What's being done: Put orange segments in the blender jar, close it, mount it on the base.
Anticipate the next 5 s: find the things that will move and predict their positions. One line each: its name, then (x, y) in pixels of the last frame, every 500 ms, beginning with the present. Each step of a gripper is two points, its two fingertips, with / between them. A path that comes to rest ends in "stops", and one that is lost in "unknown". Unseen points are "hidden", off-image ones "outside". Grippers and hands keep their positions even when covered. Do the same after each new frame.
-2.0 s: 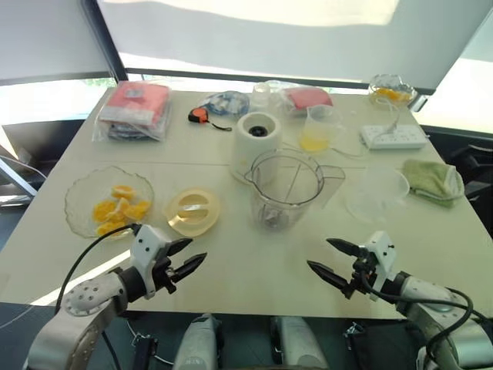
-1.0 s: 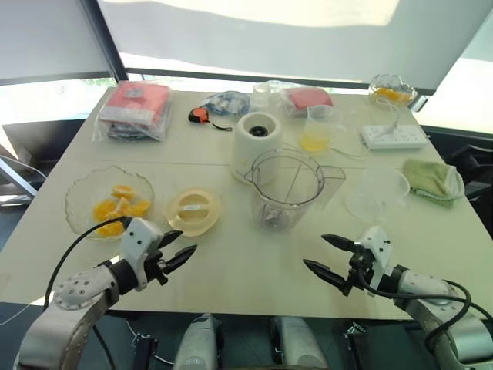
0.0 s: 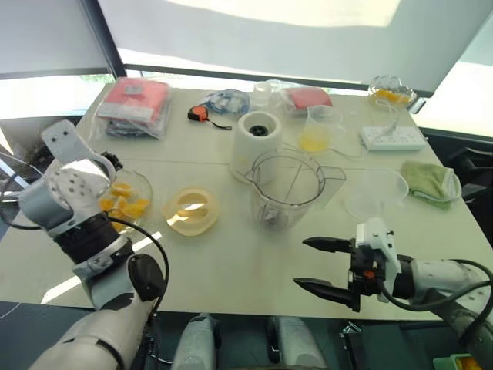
left gripper: (112, 176)/(128, 185) (107, 187)/(126, 194) (109, 196)/(131, 202) (111, 198)/(133, 203) (109, 198)/(131, 202) (109, 195)/(129, 199) (110, 196)/(127, 199) (112, 197)/(127, 199) (110, 190)/(127, 193) (104, 181)/(123, 185) (101, 185)/(119, 191)

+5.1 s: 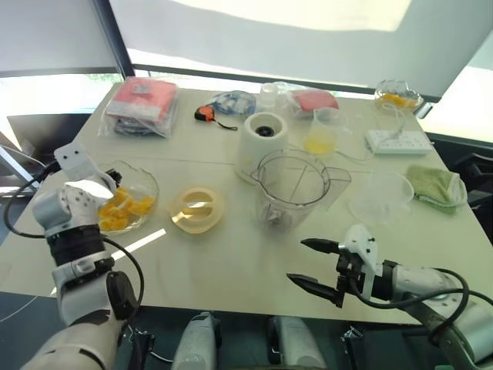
orange segment: (121, 195) hidden hidden hidden (102, 170) (220, 98) (297, 156) (272, 204) stops
left gripper: (100, 186)/(118, 193) (109, 189)/(127, 197) (112, 190)/(128, 199) (116, 194)/(124, 198) (99, 170)/(105, 174) (229, 99)/(233, 106) (298, 156)/(304, 165) (297, 137)/(297, 170) (281, 92)/(294, 125) (235, 167)/(246, 204) (219, 175)/(233, 211)
right gripper: (300, 241)/(287, 274) (298, 240)/(283, 272) (299, 237)/(283, 268) (300, 235)/(283, 265) (310, 230)/(291, 257) (341, 228)/(322, 244) (362, 215)/(334, 225) (363, 214)/(333, 224) (391, 214)/(356, 220) (425, 202)/(395, 204) (419, 200)/(393, 203)

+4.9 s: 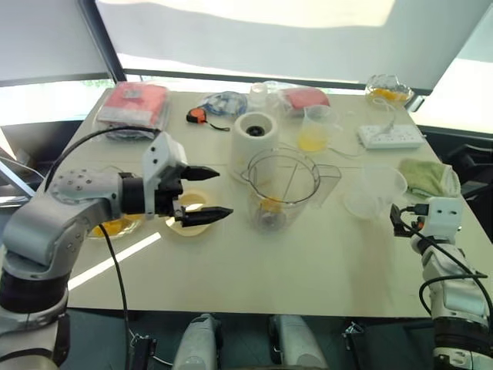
clear plastic measuring cup: (376, 193) (377, 192) (382, 174) (371, 109) (327, 116) (318, 117) (316, 118) (312, 110) (381, 66) (421, 152) (405, 180)
left gripper: (220, 174)/(234, 210) (215, 180)/(230, 215) (207, 164)/(223, 196) (193, 156)/(209, 187) (183, 159)/(199, 190) (184, 160)/(200, 190) (186, 159)/(203, 187) (188, 157)/(206, 185) (196, 150)/(215, 179) (213, 141)/(233, 173) (200, 163)/(221, 190)
right gripper: (422, 200)/(393, 204) (406, 198)/(393, 200) (407, 178)/(398, 180) (405, 106)/(398, 110) (350, 79)/(347, 86) (333, 70)/(330, 77) (326, 72)/(323, 79) (324, 59)/(320, 66) (402, 83)/(393, 92) (428, 166)/(418, 170) (414, 190)/(404, 193)

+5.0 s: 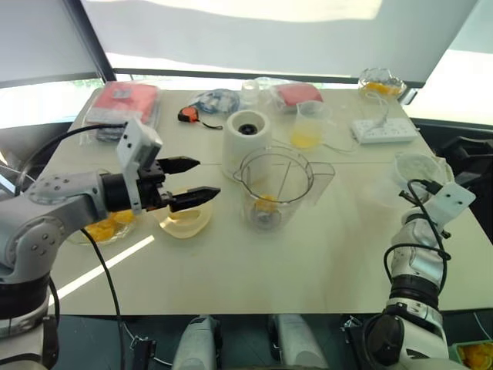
orange segment: (267, 203) (267, 203) (267, 203) (267, 203) (267, 203) (272, 204) (274, 205) (274, 205) (274, 205) (277, 206) (279, 206)
clear plastic measuring cup: (405, 180) (393, 186) (386, 183) (386, 184) (387, 184) (392, 188) (394, 190) (394, 190) (394, 190) (398, 192) (399, 192)
cream blender lid: (186, 214) (186, 214) (186, 214) (186, 214) (186, 214) (191, 212) (193, 214) (193, 214) (193, 214) (196, 207) (230, 110)
clear blender jar: (278, 189) (278, 189) (278, 189) (279, 189) (280, 189) (285, 190) (288, 190) (288, 190) (288, 190) (291, 191) (293, 191)
left gripper: (200, 163)/(221, 190) (203, 162)/(223, 189) (205, 165)/(224, 193) (198, 172)/(217, 196) (186, 187)/(200, 200) (189, 197)/(193, 215) (190, 198)/(192, 217) (196, 198)/(197, 217) (196, 199)/(198, 217) (198, 201)/(200, 207) (231, 98)/(234, 113)
right gripper: (414, 190)/(404, 193) (409, 194)/(398, 199) (416, 193)/(387, 199) (417, 203)/(385, 205) (416, 216)/(380, 211) (366, 234)/(328, 243) (343, 247)/(315, 276) (330, 246)/(307, 280) (327, 243)/(303, 276) (326, 241)/(302, 273) (338, 241)/(314, 268)

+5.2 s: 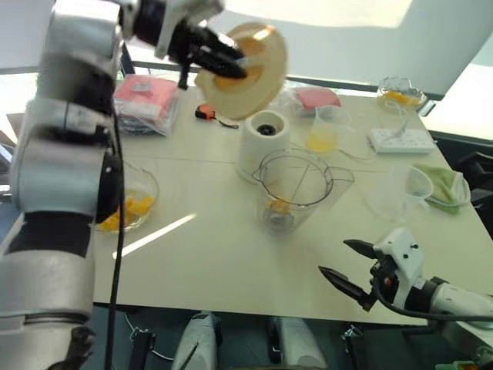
orange segment: (280, 206) (279, 206) (277, 206) (277, 206) (277, 206) (277, 206) (277, 207) (278, 207) (286, 209) (286, 210) (294, 201)
clear plastic measuring cup: (400, 192) (399, 191) (399, 191) (398, 190) (398, 190) (399, 191) (399, 191) (401, 192) (408, 198) stops
cream blender lid: (243, 72) (279, 104) (292, 148) (297, 174) (291, 175) (290, 177) (291, 179) (293, 180) (304, 177) (303, 178) (310, 166)
clear blender jar: (294, 191) (293, 191) (293, 191) (292, 191) (291, 191) (291, 192) (291, 192) (292, 193) (301, 195) (302, 196) (309, 185)
left gripper: (244, 57)/(247, 75) (282, 88)/(282, 107) (297, 135)/(294, 150) (303, 163)/(299, 177) (297, 165)/(293, 177) (296, 166)/(293, 179) (296, 169)/(293, 181) (298, 169)/(296, 181) (310, 167)/(310, 176) (308, 170)/(310, 178) (281, 162)/(288, 172)
right gripper: (343, 241)/(318, 267) (345, 233)/(318, 255) (346, 227)/(316, 245) (345, 222)/(314, 239) (343, 219)/(312, 236) (342, 210)/(315, 225) (339, 199)/(320, 209) (337, 191)/(324, 196) (342, 192)/(332, 195) (341, 192)/(332, 195) (350, 181)/(341, 184)

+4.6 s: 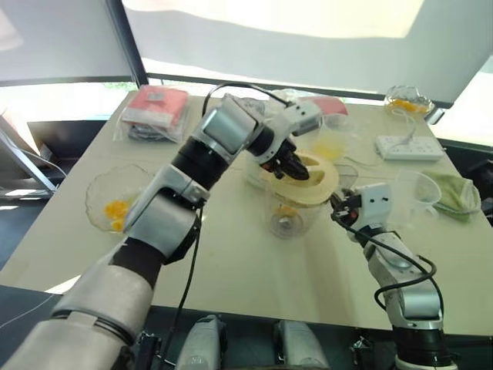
orange segment: (286, 210) (296, 198) (307, 186) (314, 163) (295, 100) (272, 90) (262, 99) (265, 107) (267, 109) stops
clear plastic measuring cup: (408, 200) (407, 197) (406, 194) (398, 192) (398, 191) hidden (404, 191) stops
cream blender lid: (302, 178) (312, 163) (322, 148) (329, 119) (319, 31) (296, 16) (282, 27) (285, 40) (285, 45) (283, 50) (280, 49)
clear blender jar: (301, 196) (311, 182) (321, 168) (327, 144) (311, 75) (288, 66) (277, 75) (280, 84) (280, 86) stops
left gripper: (307, 171)/(309, 179) (275, 160)/(282, 171) (243, 149)/(256, 162) (217, 146)/(233, 159) (207, 153)/(225, 166) (200, 161)/(219, 172) (200, 165)/(219, 175) (204, 167)/(223, 178) (206, 166)/(225, 177) (206, 163)/(224, 175) (208, 167)/(226, 178)
right gripper: (340, 192)/(331, 195) (353, 178)/(344, 181) (365, 165)/(356, 167) (373, 137)/(365, 141) (358, 66)/(350, 70) (333, 55)/(325, 59) (319, 64)/(311, 68) (320, 74)/(312, 78) (320, 78)/(313, 81) (324, 82)/(312, 86) (326, 94)/(307, 101)

